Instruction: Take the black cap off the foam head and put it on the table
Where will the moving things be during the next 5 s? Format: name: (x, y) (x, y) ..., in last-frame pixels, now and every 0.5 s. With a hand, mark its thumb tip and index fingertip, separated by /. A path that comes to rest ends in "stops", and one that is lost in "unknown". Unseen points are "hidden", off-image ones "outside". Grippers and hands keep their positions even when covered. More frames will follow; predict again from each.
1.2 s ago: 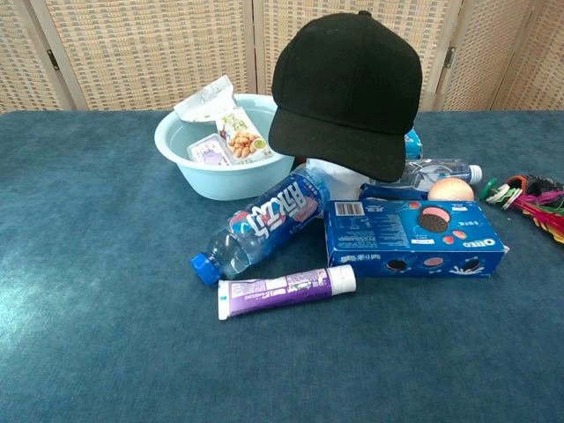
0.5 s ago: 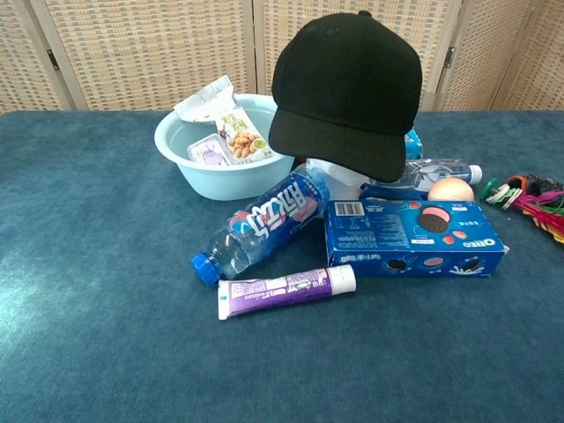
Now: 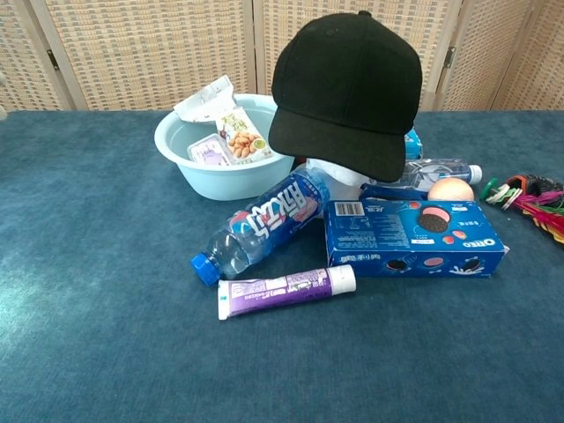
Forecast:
black baseball cap: (346, 95) (346, 95) (346, 95) (346, 95) (346, 95) (348, 91) (348, 81) (349, 60) (345, 39) (317, 20) (247, 8)
robot hand: (0, 181)/(4, 82) (107, 181)/(160, 109) (205, 177)/(241, 128) (274, 180)/(309, 133) (317, 176)/(349, 132) (336, 160)/(362, 133) (339, 136)/(362, 122) (337, 70)/(354, 52) (327, 16)/(340, 8) outside outside

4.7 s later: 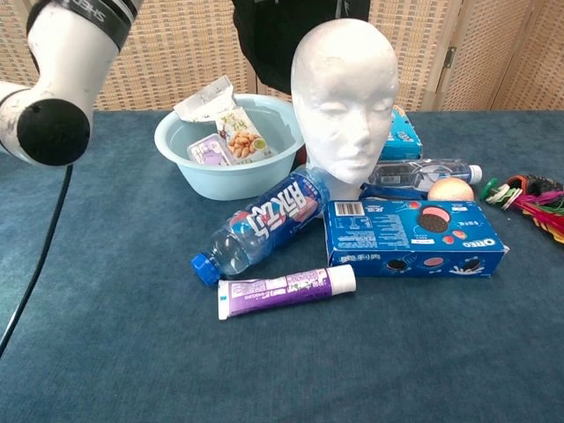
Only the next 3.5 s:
black baseball cap: (300, 12) (211, 4) (110, 32) (62, 99) (70, 153) (90, 165) (93, 187) (90, 189)
robot hand: outside outside outside outside (13, 145)/(39, 119) (63, 192)/(78, 186) (41, 238)/(99, 162) (0, 198)/(18, 125)

